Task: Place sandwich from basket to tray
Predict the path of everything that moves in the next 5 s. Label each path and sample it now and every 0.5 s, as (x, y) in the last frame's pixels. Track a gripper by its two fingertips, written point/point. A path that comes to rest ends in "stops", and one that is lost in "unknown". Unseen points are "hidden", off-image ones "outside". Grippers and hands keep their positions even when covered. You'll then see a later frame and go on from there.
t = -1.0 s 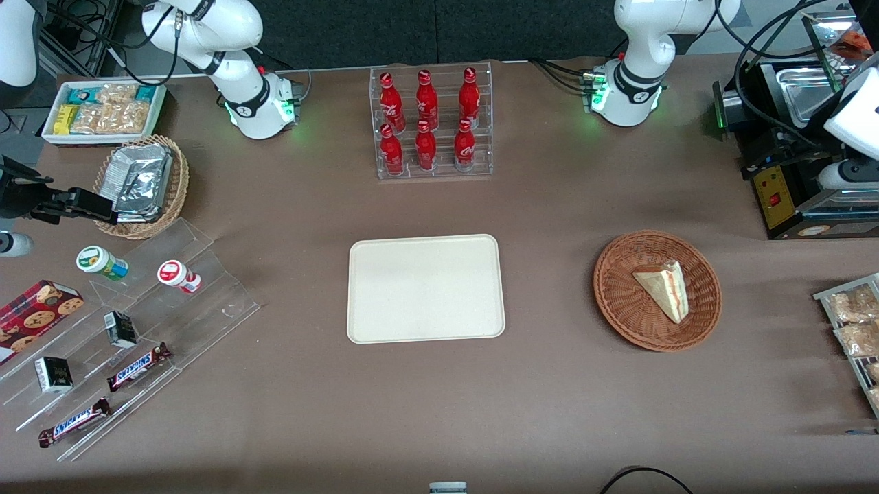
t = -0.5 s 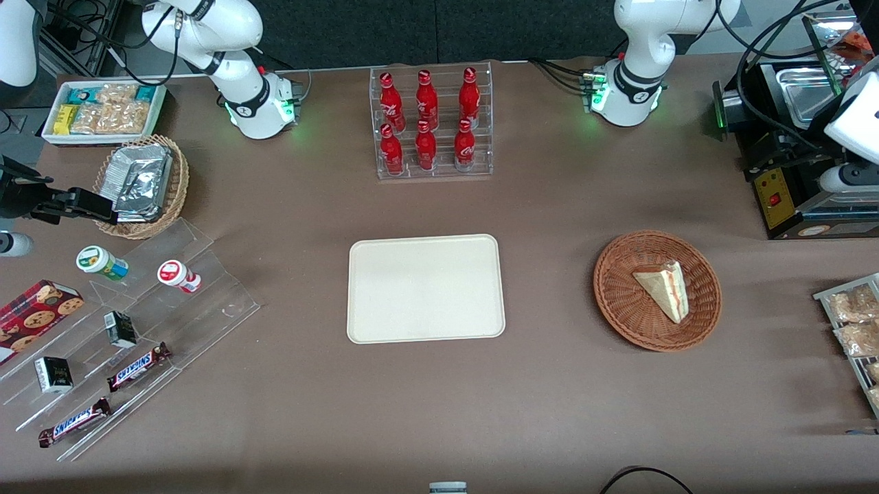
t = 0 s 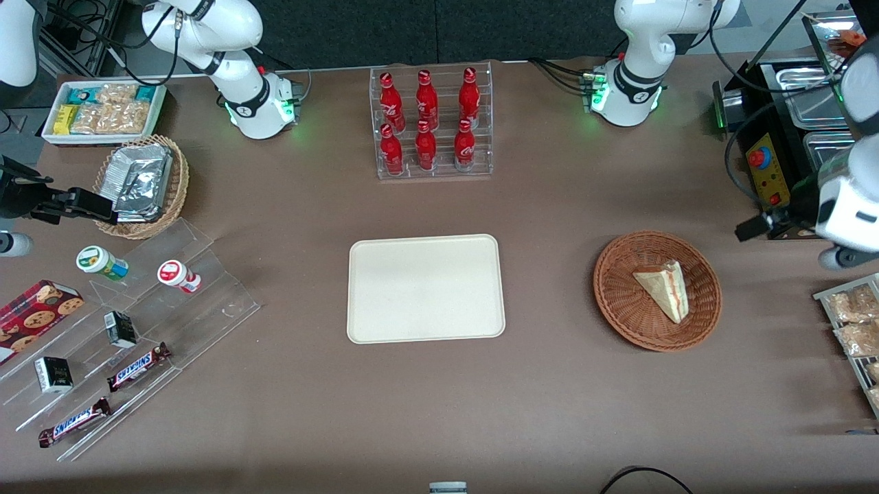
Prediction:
triangular sandwich: (665, 288) (665, 288) (665, 288) (665, 288) (664, 288) (662, 289) (635, 282) (564, 280) (488, 277) (452, 277) (447, 282)
gripper: (741, 236)/(787, 218) (720, 273)/(752, 244) (679, 288)/(705, 260) (668, 290)/(693, 264) (659, 291)/(682, 266) (660, 285)/(671, 274) (643, 267)/(648, 264) (561, 259)/(567, 256) (479, 252)/(485, 250) (447, 257)/(453, 256) (446, 269)/(451, 268)

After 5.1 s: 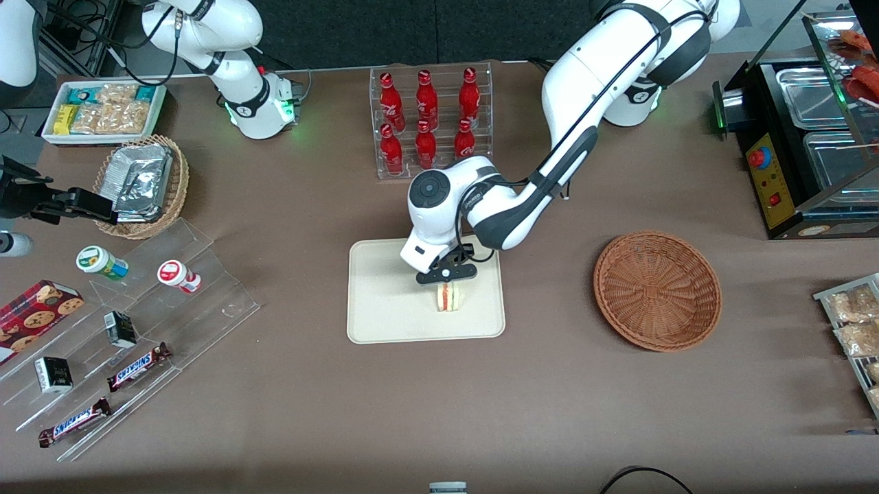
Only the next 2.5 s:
gripper: (444, 270)/(450, 269) (433, 270)/(463, 262) (517, 252)/(558, 227) (648, 224)/(698, 202) (738, 198)/(794, 189) (740, 190)/(796, 187)

